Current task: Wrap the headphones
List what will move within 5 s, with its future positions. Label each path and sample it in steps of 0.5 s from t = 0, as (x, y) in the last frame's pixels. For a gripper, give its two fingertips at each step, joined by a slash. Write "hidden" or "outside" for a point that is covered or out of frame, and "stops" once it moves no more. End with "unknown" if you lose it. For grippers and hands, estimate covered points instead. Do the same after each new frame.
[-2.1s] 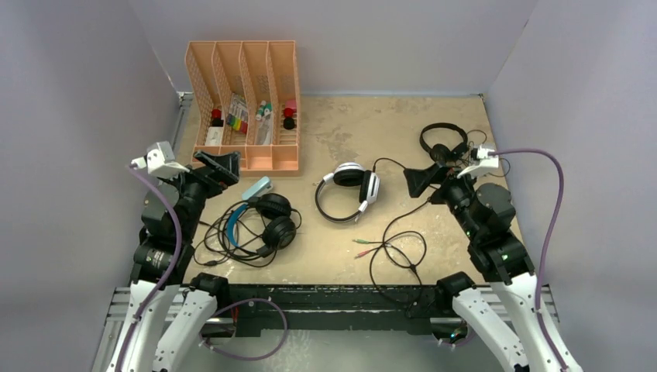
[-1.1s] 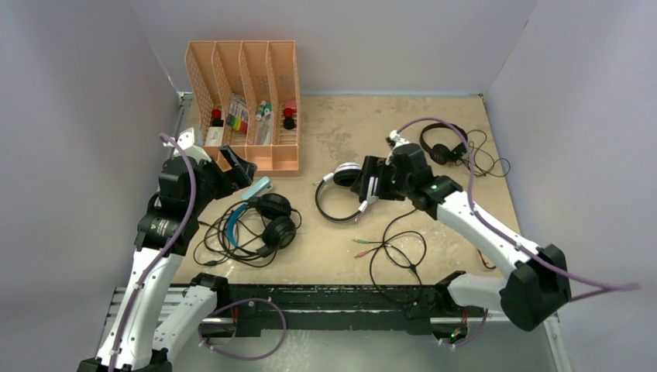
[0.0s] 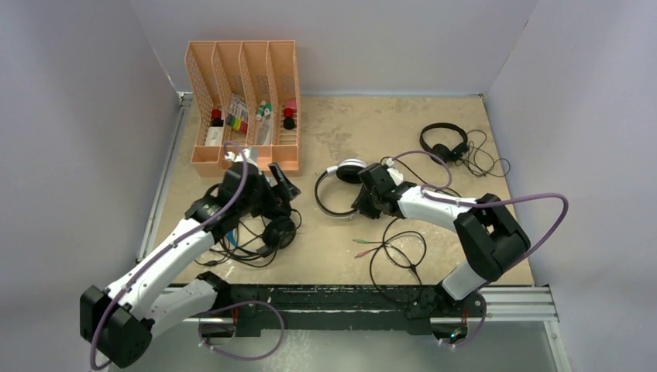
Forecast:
white and black headphones: (346, 187) (348, 179) (354, 166) (357, 163) (361, 166) (344, 173) (331, 156) (324, 119) (321, 98) (322, 97) (312, 89)
black headphone cable: (398, 236) (400, 233) (400, 231) (400, 231) (401, 231) (399, 233) (394, 230) (386, 222) (381, 218) stops
robot's left gripper: (275, 202)/(299, 191) (293, 200)/(321, 193) (307, 183)/(331, 178) (317, 177)/(334, 174) (324, 175)/(326, 175) (309, 178)/(311, 178) (271, 166)/(273, 166) (273, 127)/(275, 127) (278, 110)/(281, 110) stops
robot's right gripper: (354, 206)/(360, 210) (358, 195)/(361, 198) (359, 185)/(362, 189) (364, 186)/(367, 190) (364, 187)/(369, 192) (368, 182)/(398, 181) (404, 157)/(433, 157) (384, 151)/(407, 143) (366, 172)/(386, 165) (359, 191)/(377, 182) (343, 187)/(353, 183)

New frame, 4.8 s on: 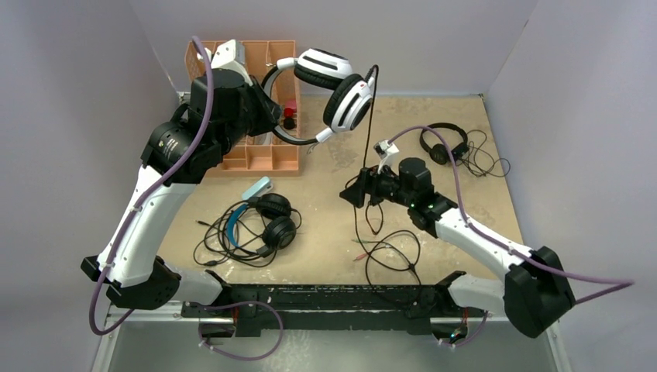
white and black headphones: (322, 95) (291, 79) (181, 37) (161, 38) (219, 77) (276, 108) (280, 104) (267, 83) (267, 84) (278, 109) (302, 156)
black headphone cable: (382, 218) (386, 211) (398, 179) (401, 177) (399, 194) (396, 210) (396, 210) (388, 211) (387, 211) (393, 201) (404, 196)
robot's left gripper: (279, 108)/(281, 107) (243, 96)/(245, 95) (137, 66)/(139, 65) (119, 77)/(120, 75) (228, 98)/(229, 97) (250, 131)/(252, 130) (258, 120)/(260, 119) (252, 85)/(253, 85) (252, 83)/(253, 83) (248, 108)/(249, 107) (267, 161)/(269, 161)
robot's right gripper: (341, 193)/(355, 186) (370, 181)/(370, 181) (457, 180)/(457, 180) (500, 204)/(500, 204) (441, 176)/(460, 185) (364, 173)/(381, 158) (348, 177)/(360, 155) (349, 175)/(363, 153) (349, 165)/(356, 153) (382, 139)/(382, 138) (423, 102)/(423, 102)

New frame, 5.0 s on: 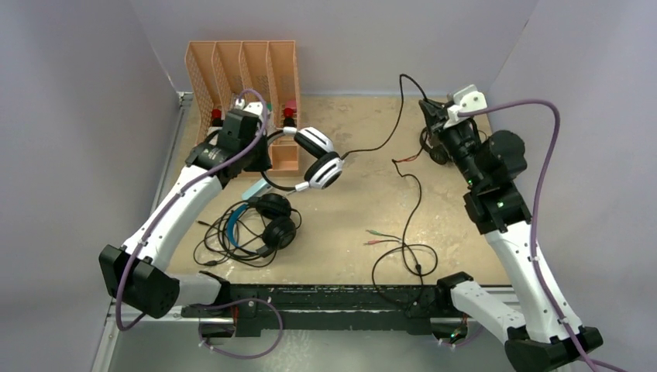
white and black headphones: (304, 159) (305, 148) (321, 125) (314, 108) (307, 91) (307, 92) (319, 123) (332, 154) (333, 163) (330, 165) (331, 159)
black headphone cable: (404, 195) (390, 204) (382, 209) (377, 216) (373, 223) (373, 228) (382, 228) (391, 227) stops
robot's left gripper: (268, 162)/(270, 162) (268, 152)/(270, 152) (286, 139)/(288, 138) (295, 123)/(297, 122) (287, 114)/(289, 113) (285, 105)/(286, 103) (294, 97)/(295, 96) (311, 139)/(313, 139) (294, 165)/(296, 166) (290, 146)/(291, 147) (291, 134)/(293, 135)
robot's right gripper: (421, 99)/(421, 99) (384, 114)/(384, 114) (351, 132)/(351, 132) (335, 190)/(335, 189) (338, 206)/(338, 206) (344, 219)/(344, 219) (362, 193)/(362, 193) (378, 153)/(378, 153) (371, 162)/(371, 162) (357, 154)/(357, 154) (340, 156)/(340, 156)

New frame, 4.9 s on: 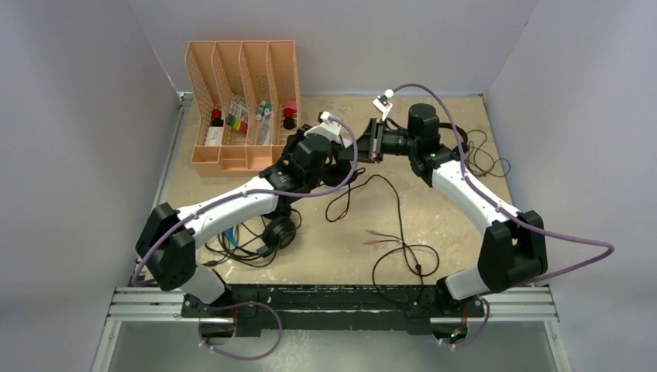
white and black headphones: (331, 161) (336, 148) (341, 134) (343, 124) (341, 120) (337, 118) (329, 111) (322, 118) (335, 159) (342, 185) (344, 175)
robot's left gripper: (291, 136)/(292, 137) (298, 129)/(300, 129) (300, 124)/(302, 124) (294, 116)/(296, 116) (295, 116)/(297, 116) (291, 114)/(293, 114) (277, 109)/(280, 108) (269, 108)/(271, 108) (306, 148)/(308, 149) (306, 166)/(308, 167) (303, 152)/(305, 153)
robot's right gripper: (339, 156)/(339, 156) (339, 153)/(339, 153) (345, 177)/(355, 168) (364, 181)/(379, 182) (325, 175)/(336, 193) (323, 178)/(325, 185) (330, 193)/(330, 193) (345, 207)/(345, 207) (375, 157)/(375, 157) (381, 127)/(381, 127) (369, 119)/(369, 120)

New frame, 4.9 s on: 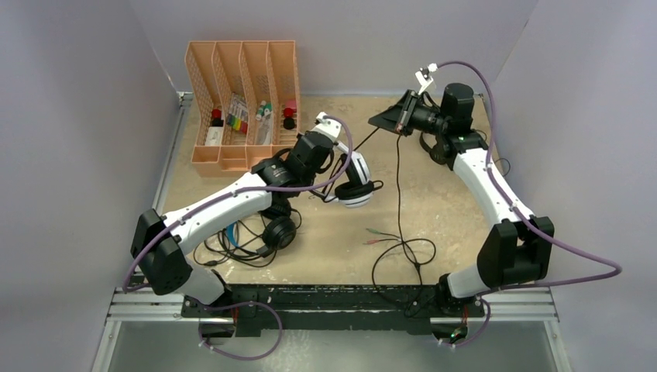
white and black headphones: (344, 177) (344, 167) (344, 144) (346, 117) (340, 100) (333, 113) (329, 108) (325, 105) (299, 89) (291, 81) (298, 80)
black headphone cable: (396, 216) (389, 226) (389, 227) (387, 222) (376, 215) (366, 219) (364, 219) (363, 219) (374, 203) (382, 199) (382, 202)
robot's left gripper: (303, 153)/(305, 154) (296, 147)/(297, 148) (298, 135)/(300, 135) (299, 117)/(301, 117) (290, 103)/(292, 103) (286, 114)/(288, 114) (280, 110)/(283, 110) (280, 112)/(282, 112) (254, 99)/(256, 98) (216, 89)/(218, 88) (261, 88)/(263, 87)
robot's right gripper: (370, 120)/(370, 120) (349, 122)/(350, 122) (345, 138)/(346, 139) (339, 149)/(341, 152) (351, 177)/(372, 170) (365, 164)/(383, 158) (328, 205)/(341, 197) (307, 205)/(315, 201) (375, 174)/(375, 174) (432, 195)/(432, 195) (425, 193)/(427, 194)

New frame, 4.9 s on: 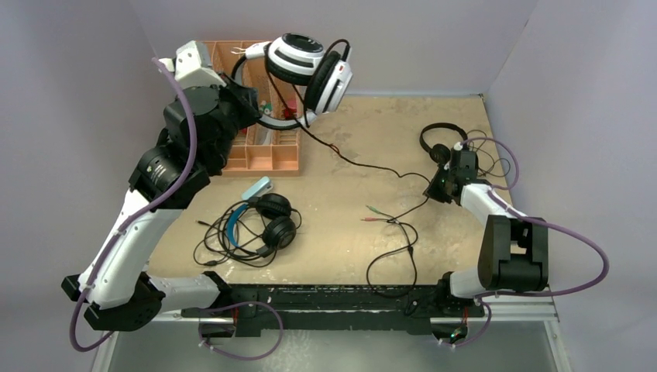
white and black headphones: (296, 80) (316, 81) (321, 84) (319, 82) (318, 81) (315, 82) (319, 87) (314, 85) (302, 82) (297, 88) (322, 134)
black headphone cable: (384, 202) (368, 202) (359, 202) (359, 202) (359, 202) (364, 202) (368, 204) (367, 210) (368, 214) (374, 212) (386, 213)
robot's left gripper: (252, 89)/(255, 88) (273, 89)/(276, 88) (280, 92)/(282, 91) (278, 90)/(280, 89) (277, 88)/(280, 88) (274, 86)/(276, 85) (284, 91)/(286, 91) (277, 92)/(279, 91) (257, 90)/(259, 89) (250, 97)/(253, 96) (284, 114)/(287, 114)
robot's right gripper: (425, 193)/(426, 193) (408, 180)/(429, 187) (339, 171)/(356, 183) (318, 176)/(329, 197) (297, 180)/(306, 198) (308, 192)/(308, 192) (377, 160)/(377, 160) (353, 202)/(353, 202) (373, 208)/(373, 208) (406, 201)/(406, 201) (417, 192)/(417, 192)

